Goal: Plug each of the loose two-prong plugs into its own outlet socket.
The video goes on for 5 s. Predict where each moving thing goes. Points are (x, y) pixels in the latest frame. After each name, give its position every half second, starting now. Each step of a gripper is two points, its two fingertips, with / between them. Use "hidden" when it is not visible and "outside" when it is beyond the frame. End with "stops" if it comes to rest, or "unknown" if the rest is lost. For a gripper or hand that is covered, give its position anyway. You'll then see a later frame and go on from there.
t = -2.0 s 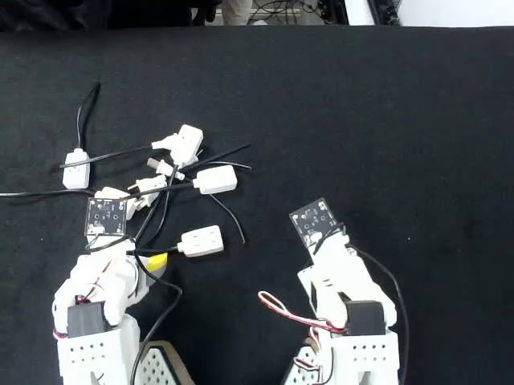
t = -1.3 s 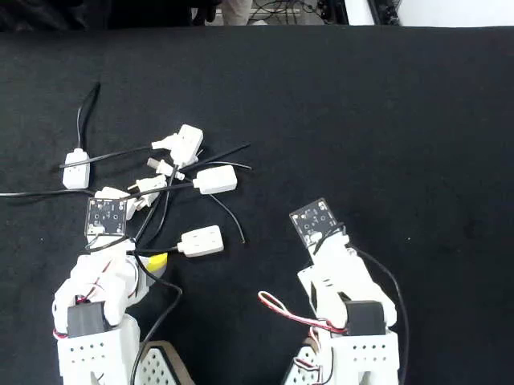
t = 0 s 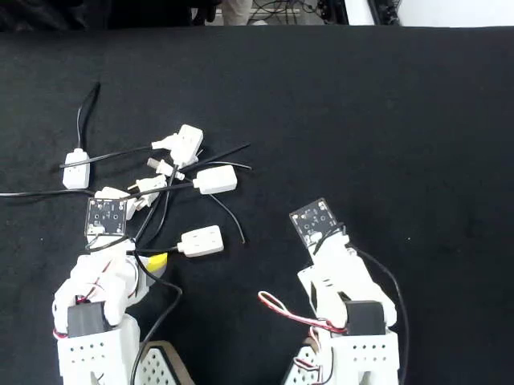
left gripper: (167, 254)/(161, 251) (167, 254)/(161, 251) (167, 254)/(161, 251) (167, 254)/(161, 251) (134, 246)/(128, 244) (117, 218)/(107, 217) (139, 220)/(118, 216) (169, 231)/(136, 223) (185, 235)/(148, 226) (172, 233)/(156, 224) (199, 265)/(191, 229)
right gripper: (308, 263)/(315, 260) (312, 262)/(318, 259) (313, 256)/(320, 253) (315, 250)/(321, 246) (311, 207)/(319, 204) (316, 197)/(325, 194) stops

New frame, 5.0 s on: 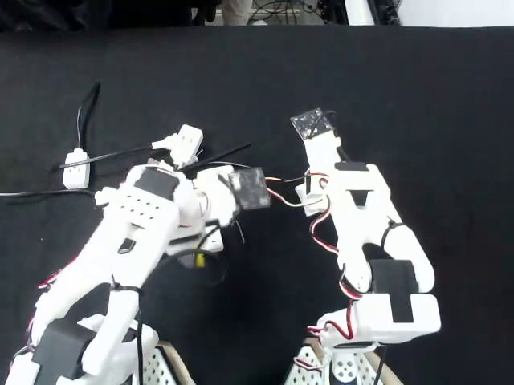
white outlet socket with black cord: (215, 180) (215, 180) (215, 180) (215, 180) (215, 180) (215, 180) hidden hidden hidden (243, 192) (243, 192)
white outlet socket with black cord: (186, 145) (186, 145) (186, 145) (186, 145) (186, 145) (186, 145) hidden hidden hidden hidden (229, 151)
left gripper: (199, 265)/(191, 229) (190, 271)/(191, 230) (197, 249)/(190, 228) (176, 252)/(147, 235) (93, 245)/(67, 250) (119, 261)/(108, 261) (128, 265)/(120, 263) stops
right gripper: (318, 197)/(327, 194) (318, 198)/(327, 195) (318, 198)/(327, 195) (318, 197)/(327, 193) (258, 148)/(268, 141) (202, 154)/(217, 141) (174, 168)/(188, 152) (170, 170)/(182, 156) (166, 172)/(177, 160) (188, 156)/(199, 144) (263, 190)/(269, 177)

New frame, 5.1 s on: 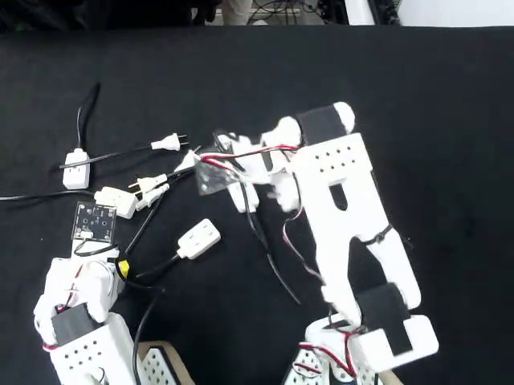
white two-prong plug with black cord: hidden hidden (305, 217) (304, 215) (302, 212) (309, 203) (309, 202) (307, 201) (302, 199) (301, 204) (302, 209)
right gripper: (281, 199)/(286, 186) (313, 212)/(317, 199) (310, 222)/(315, 209) (307, 220)/(314, 209) (304, 217)/(314, 209) (298, 198)/(329, 208) (297, 196)/(330, 207) (296, 195)/(328, 203) (294, 194)/(322, 197) (293, 197)/(319, 197) (293, 201)/(316, 200)

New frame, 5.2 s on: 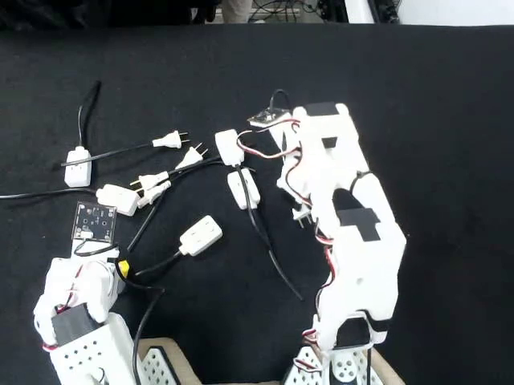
white two-prong plug with black cord: (302, 212) (301, 216) (301, 205) (278, 178) (241, 156) (213, 167) (200, 186) (199, 203) (195, 213) (191, 211) (204, 215)
left gripper: (128, 264)/(122, 261) (128, 264)/(122, 261) (128, 264)/(122, 261) (136, 262)/(129, 258) (155, 249)/(141, 243) (191, 213)/(150, 202) (200, 224)/(159, 207) (197, 224)/(158, 206) (191, 224)/(154, 206) (186, 224)/(149, 205) (189, 208)/(138, 199)
right gripper: (292, 202)/(315, 201) (294, 211)/(310, 207) (294, 201)/(309, 197) (272, 179)/(286, 174) (235, 160)/(248, 154) (203, 165)/(220, 160) (191, 185)/(208, 179) (190, 200)/(207, 193) (186, 210)/(203, 203) (185, 213)/(200, 203) (196, 218)/(211, 208)

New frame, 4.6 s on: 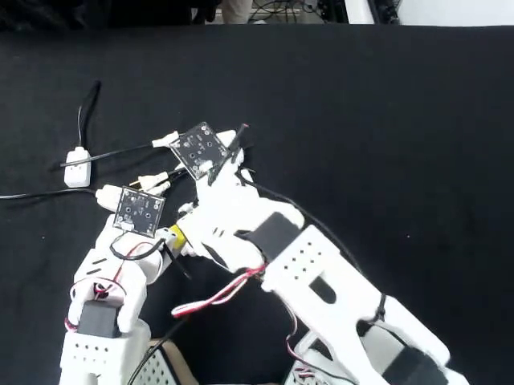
white two-prong plug with black cord: (190, 210) (207, 216) (207, 219) (208, 217) (209, 215) (209, 217) (209, 218) (209, 219) (209, 219) (209, 219) hidden
left gripper: (185, 224)/(148, 205) (190, 204)/(136, 197) (151, 231)/(119, 225) (133, 248)/(118, 244) (131, 252)/(121, 249) (131, 252)/(121, 249) (137, 252)/(127, 248) (148, 253)/(137, 247) (159, 253)/(147, 246) (202, 253)/(172, 234) (221, 253)/(186, 227)
right gripper: (185, 213)/(199, 203) (198, 219)/(214, 209) (200, 222)/(217, 216) (201, 219)/(219, 216) (202, 215)/(220, 214) (200, 215)/(221, 217) (200, 216)/(224, 220) (201, 219)/(228, 221) (202, 222)/(233, 222) (286, 221)/(312, 216) (334, 216)/(357, 210)

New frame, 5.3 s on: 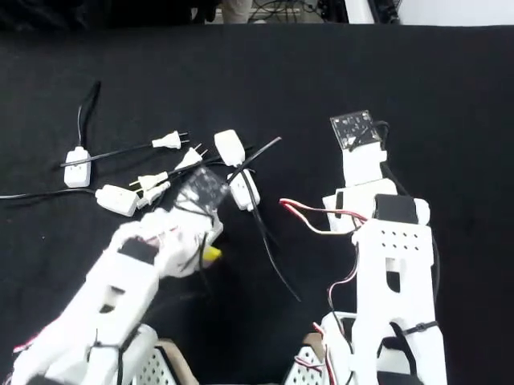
white outlet socket with black cord: (203, 233) (203, 233) (202, 233) (185, 232) (118, 229) (65, 226) (69, 225) stops
white outlet socket with black cord: (78, 168) (78, 168) (78, 168) (78, 168) (78, 168) (78, 168) (78, 168) (78, 168) (77, 168) (71, 166) (47, 130)
left gripper: (221, 253)/(187, 227) (220, 251)/(187, 225) (220, 246)/(186, 224) (200, 241)/(173, 225) (137, 231)/(107, 226) (86, 222)/(55, 227) (80, 208)/(44, 212) (78, 185)/(33, 189) (101, 166)/(59, 171) (88, 156)/(58, 166) (67, 121)/(35, 132)

